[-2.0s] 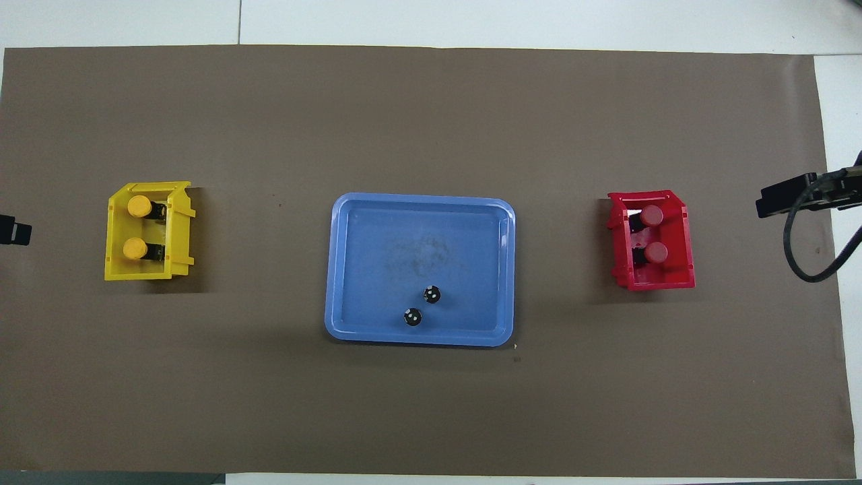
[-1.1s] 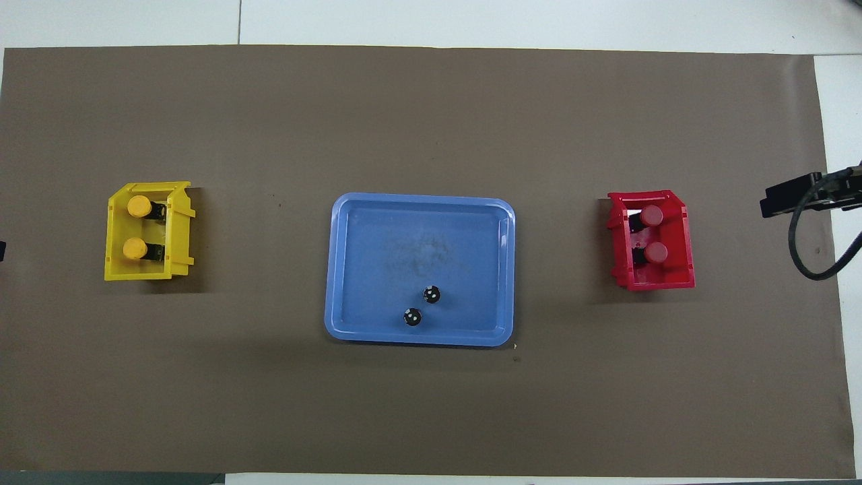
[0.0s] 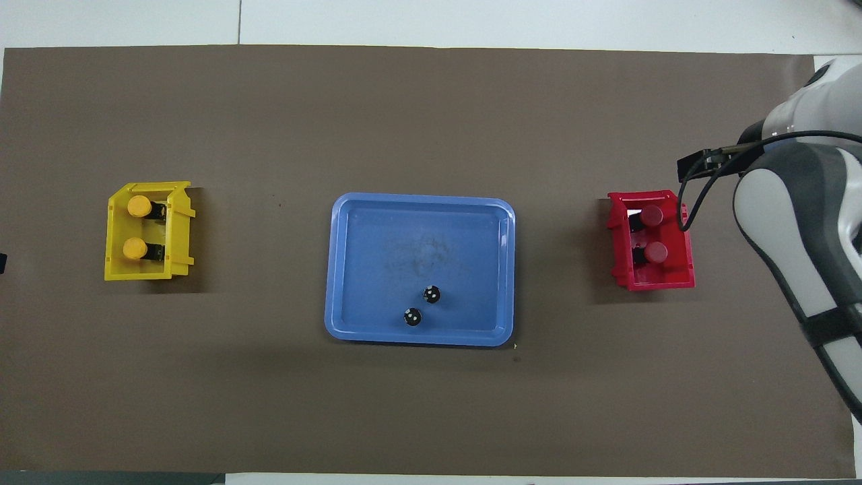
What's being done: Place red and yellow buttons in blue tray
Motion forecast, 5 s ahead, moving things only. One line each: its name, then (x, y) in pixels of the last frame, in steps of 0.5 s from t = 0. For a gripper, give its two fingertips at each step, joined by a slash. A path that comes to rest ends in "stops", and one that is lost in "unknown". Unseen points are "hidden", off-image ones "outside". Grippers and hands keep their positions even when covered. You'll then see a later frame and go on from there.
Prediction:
red button: (646, 218) (646, 218) (646, 218) (646, 218) (646, 218) (654, 213) (629, 192) (576, 174) hidden hidden (435, 241)
yellow button: (146, 207) (146, 207) (146, 207) (146, 207) (146, 207) (146, 207) (146, 207) (146, 207) (146, 207) (144, 198) (139, 174)
robot's left gripper: outside outside (5, 282)/outside (9, 285)/outside (15, 288)/outside (62, 253)/outside (107, 211)/(60, 212) (143, 200)/(105, 201) (152, 201)/(115, 201) (149, 200)/(128, 201) (142, 161)/(115, 166)
robot's right gripper: (744, 167)/(687, 173) (685, 188)/(642, 191) (679, 200)/(642, 202) (673, 204)/(637, 206) (670, 212)/(635, 214) (662, 213)/(641, 215) (687, 183)/(662, 186) (501, 198)/(476, 196) (446, 233)/(425, 232) (459, 237)/(422, 234) (602, 183)/(555, 185)

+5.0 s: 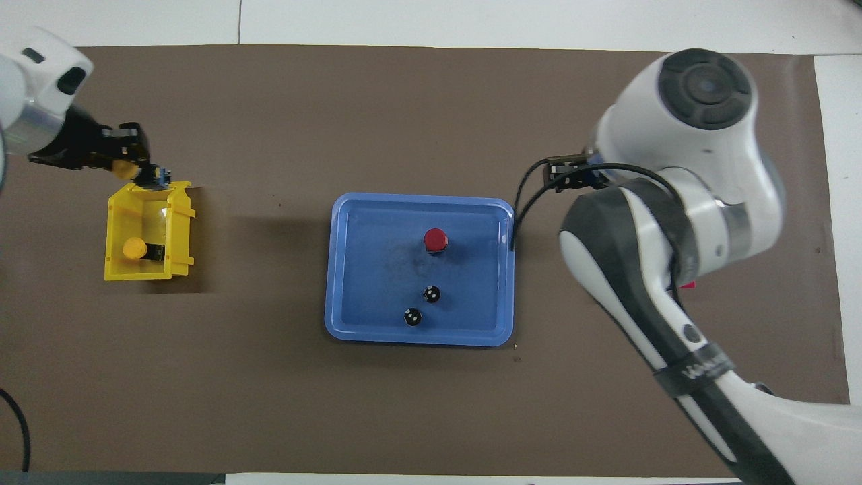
red button: hidden (651, 253) (651, 253) (651, 253) (651, 253) hidden hidden hidden hidden (481, 238) (481, 238)
yellow button: (139, 172) (368, 238) (392, 241) stops
yellow button: (141, 249) hidden (141, 249) (141, 249) hidden (141, 249) (141, 249) (141, 249) (141, 249) (141, 249) (122, 235)
robot's left gripper: (155, 161)/(129, 165) (372, 227)/(349, 232) (393, 229)/(372, 234) (403, 227)/(358, 237) (290, 205)/(230, 214) (127, 204)/(65, 211) (137, 232)/(100, 236) (149, 233)/(113, 237) (153, 233)/(118, 236) (151, 237)/(117, 240) (136, 229)/(115, 231)
robot's right gripper: (613, 184)/(566, 186) (682, 225)/(643, 230) (674, 236)/(638, 241) (673, 244)/(640, 248) (666, 249)/(644, 252) (663, 203)/(638, 206) (503, 211)/(481, 210) (500, 225)/(479, 224) (499, 235)/(472, 235) (566, 201)/(513, 194) (736, 172)/(667, 162)

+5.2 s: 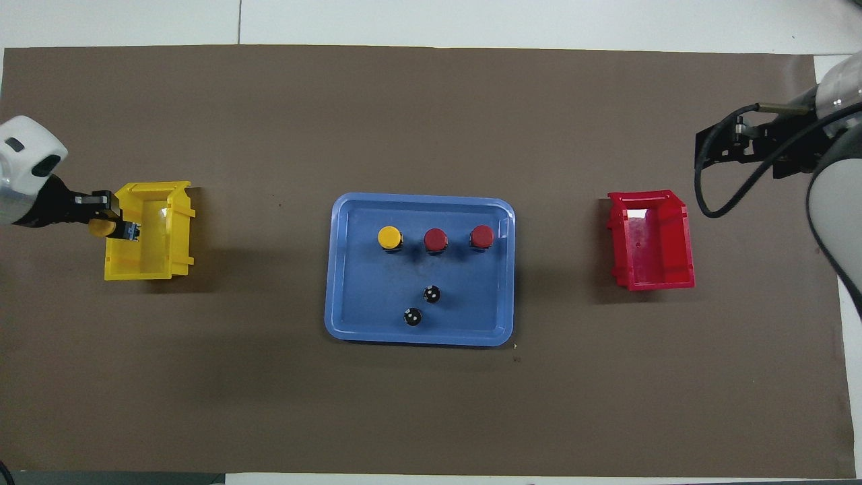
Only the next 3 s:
yellow button: (112, 228) (272, 220) (344, 237) (353, 240) stops
robot's left gripper: (112, 212)/(88, 214) (284, 206)/(261, 212) (351, 223)/(330, 226) (363, 231)/(343, 234) (359, 217)/(307, 226) (216, 207)/(154, 211) (95, 222)/(22, 222)
robot's right gripper: (778, 168)/(704, 161) (823, 185)/(745, 182) (806, 216)/(731, 215) (805, 211)/(730, 215) (812, 212)/(737, 215) (809, 213)/(734, 215) (805, 212)/(730, 216)

